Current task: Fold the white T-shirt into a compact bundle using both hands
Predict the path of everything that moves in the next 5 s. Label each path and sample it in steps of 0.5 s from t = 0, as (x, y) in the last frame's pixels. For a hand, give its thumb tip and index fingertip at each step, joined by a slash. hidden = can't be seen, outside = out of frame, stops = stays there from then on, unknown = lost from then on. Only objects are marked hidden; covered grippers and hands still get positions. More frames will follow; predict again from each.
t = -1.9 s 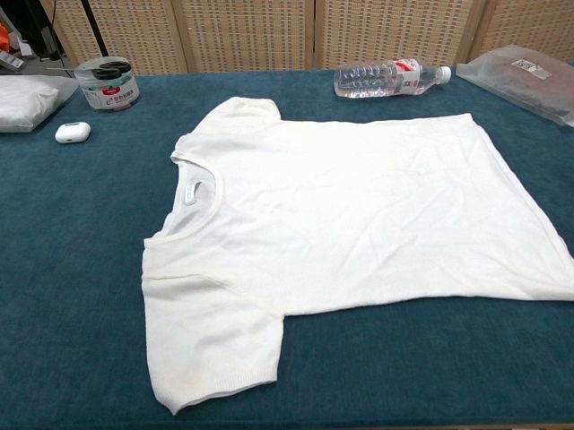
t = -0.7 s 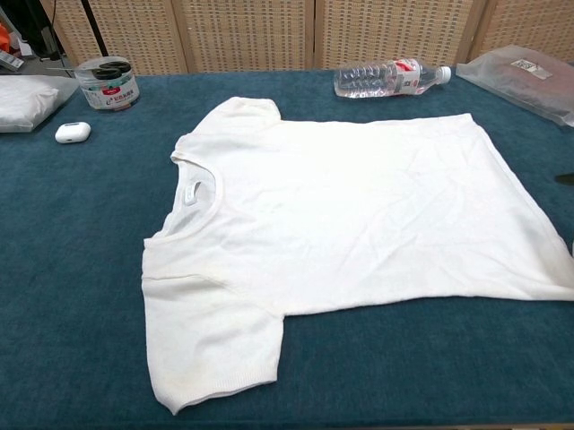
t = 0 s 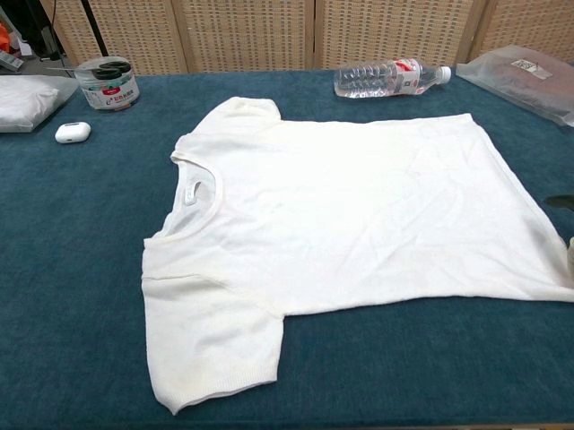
white T-shirt: (335, 228) (335, 228) (335, 228) (335, 228) (335, 228) (335, 228) (335, 228) (335, 225) (335, 218) (319, 232) (303, 250)
left robot hand: outside outside outside (58, 355)/(123, 296) (117, 379)/(167, 341) (148, 392)/(183, 364) (164, 398)/(175, 384) (159, 374)/(152, 366) (126, 331)/(116, 322) (62, 348)/(49, 338) (15, 369)/(5, 356)
right robot hand: (572, 303)/(572, 277) (572, 297)/(572, 288) (572, 279)/(572, 271) (572, 272)/(572, 263) (572, 272)/(572, 263) (572, 273)/(572, 264) (572, 275)/(572, 266) (572, 271)/(572, 262) (572, 259)/(572, 250) (572, 286)/(572, 276) (572, 321)/(572, 309)

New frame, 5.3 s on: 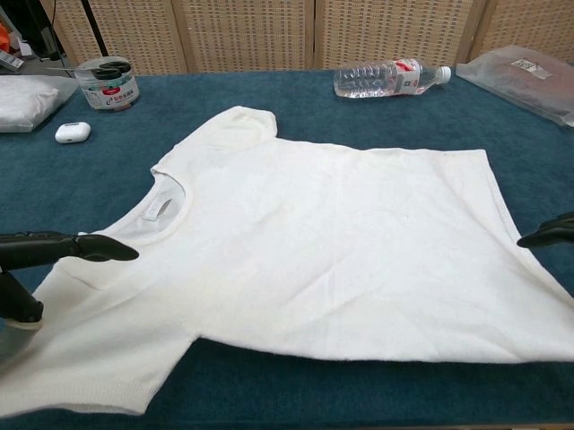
white T-shirt: (293, 265) (294, 270) (311, 228) (302, 205) (306, 191) (307, 188) (307, 186) (310, 184) (313, 183) (319, 188) (319, 188)
left robot hand: (0, 383)/(0, 369) (0, 354)/(0, 344) (83, 208)/(68, 197) (140, 128)/(125, 120) (162, 114)/(148, 107) (174, 107)/(162, 98) (183, 98)/(174, 88) (195, 93)/(188, 83) (212, 92)/(207, 81) (199, 88)/(203, 21) (137, 76)/(143, 1)
right robot hand: (572, 348)/(572, 335) (572, 335)/(572, 322) (562, 208)/(562, 196) (508, 150)/(510, 143) (485, 146)/(486, 139) (495, 141)/(478, 106) (545, 130)/(526, 68) outside outside outside (572, 182)/(543, 113)

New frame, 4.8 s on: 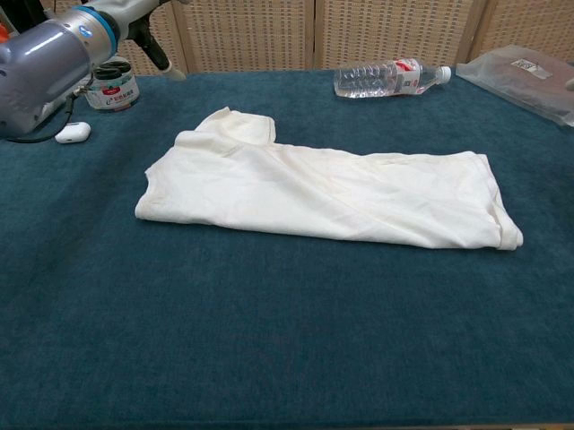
white T-shirt: (319, 188) (319, 188) (319, 188) (319, 188) (319, 188) (319, 188) (318, 188) (330, 192) (365, 200) (417, 217) (423, 224)
left robot hand: (183, 78)/(188, 1) (68, 73)/(76, 0) outside outside outside outside outside outside outside outside outside
right robot hand: (572, 157)/(566, 86) (572, 219)/(509, 152) (572, 255)/(491, 202) (546, 263)/(481, 224) (530, 251)/(485, 225) (506, 244)/(483, 225) (491, 227)/(482, 223) (518, 212)/(512, 220) (572, 218)/(570, 226) outside outside

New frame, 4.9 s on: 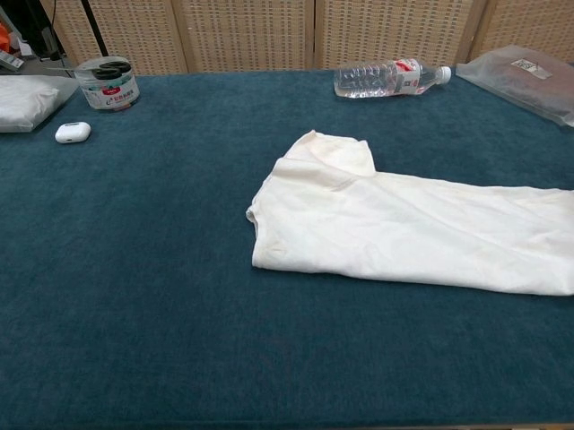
white T-shirt: (429, 226) (402, 218) (377, 213) (361, 212) (356, 214) stops
right robot hand: outside (470, 150)/(463, 176) (351, 140)/(348, 172) (297, 150)/(293, 180) (265, 193)/(264, 217) (253, 209)/(250, 228) (285, 178)/(238, 116) (343, 169)/(310, 127) (351, 178)/(326, 150) (342, 180)/(321, 162) (335, 178)/(322, 168)

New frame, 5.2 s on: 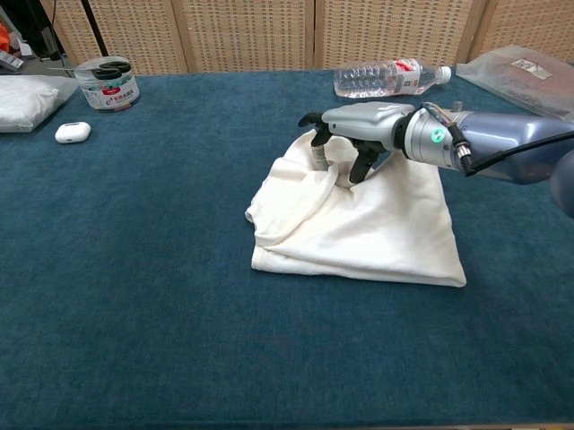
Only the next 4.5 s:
right robot hand: (333, 176)/(324, 170) (328, 156)/(321, 150) (311, 144)/(303, 139) (295, 154)/(286, 150) (309, 174)/(265, 93) (346, 154)/(298, 107) (366, 196)/(306, 172) (334, 216)/(276, 200) (310, 235)/(251, 222) (300, 212)/(235, 194)

